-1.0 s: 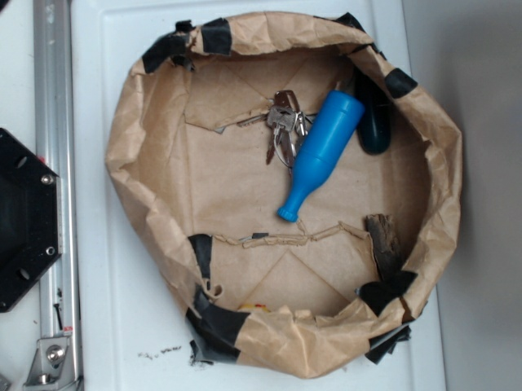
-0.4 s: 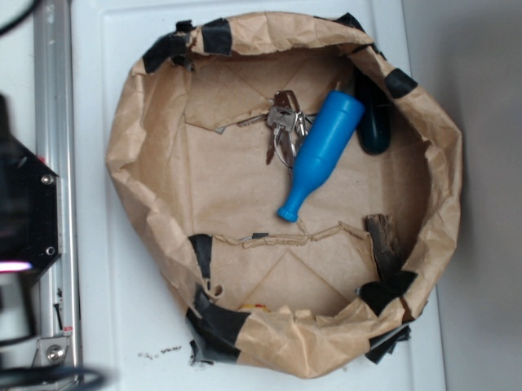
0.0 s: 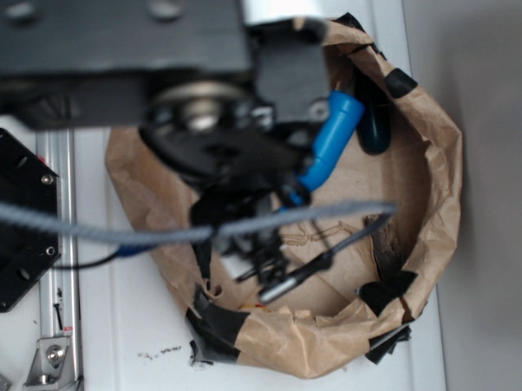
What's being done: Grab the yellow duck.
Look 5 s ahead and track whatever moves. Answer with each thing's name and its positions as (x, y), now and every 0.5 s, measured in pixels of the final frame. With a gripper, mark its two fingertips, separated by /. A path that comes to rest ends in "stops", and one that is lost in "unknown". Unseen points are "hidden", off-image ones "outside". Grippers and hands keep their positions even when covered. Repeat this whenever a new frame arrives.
yellow rubber duck: (254, 319) (254, 319) (254, 319) (254, 319) (254, 319) (254, 319) (254, 319) (254, 319) (251, 317) (249, 308) (260, 290)
robot's right gripper: (184, 127)/(238, 214) (211, 185)/(290, 230) (199, 220)/(276, 259) (219, 219)/(291, 259) (229, 240)/(295, 289) (254, 254)/(314, 303) (257, 274)/(320, 316) (242, 301)/(303, 344) (216, 318)/(268, 356) (212, 325)/(253, 355) (261, 238)/(298, 282)

